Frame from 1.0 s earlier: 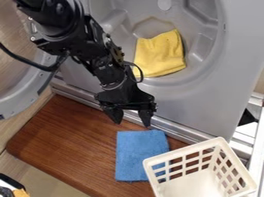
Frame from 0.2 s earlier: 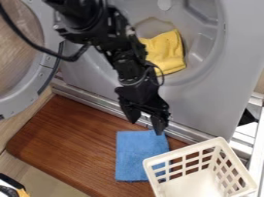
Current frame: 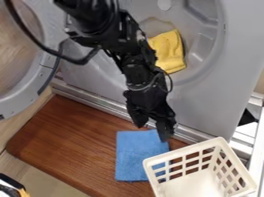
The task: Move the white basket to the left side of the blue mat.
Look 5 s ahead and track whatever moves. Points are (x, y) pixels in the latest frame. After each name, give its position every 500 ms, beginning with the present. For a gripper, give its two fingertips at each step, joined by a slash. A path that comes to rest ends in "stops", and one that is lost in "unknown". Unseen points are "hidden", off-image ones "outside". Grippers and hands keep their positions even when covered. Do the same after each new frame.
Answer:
white plastic basket: (197, 178) (197, 178) (198, 177) (199, 173) (195, 175) (189, 178) (174, 170) (144, 147) (118, 130) (102, 130) (92, 130)
black robot gripper: (139, 127)/(164, 141) (153, 143)/(174, 163) (163, 153)/(180, 170) (171, 160)/(177, 167) (167, 163)/(171, 168) (160, 165)/(164, 170) (144, 158)/(148, 163) (116, 139)/(119, 143) (92, 122)/(95, 126) (77, 124)/(80, 128) (67, 124)/(73, 129)

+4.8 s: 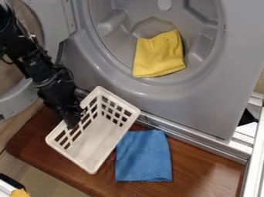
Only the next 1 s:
black robot gripper: (68, 125)/(71, 129) (65, 123)/(77, 129) (63, 121)/(82, 130)

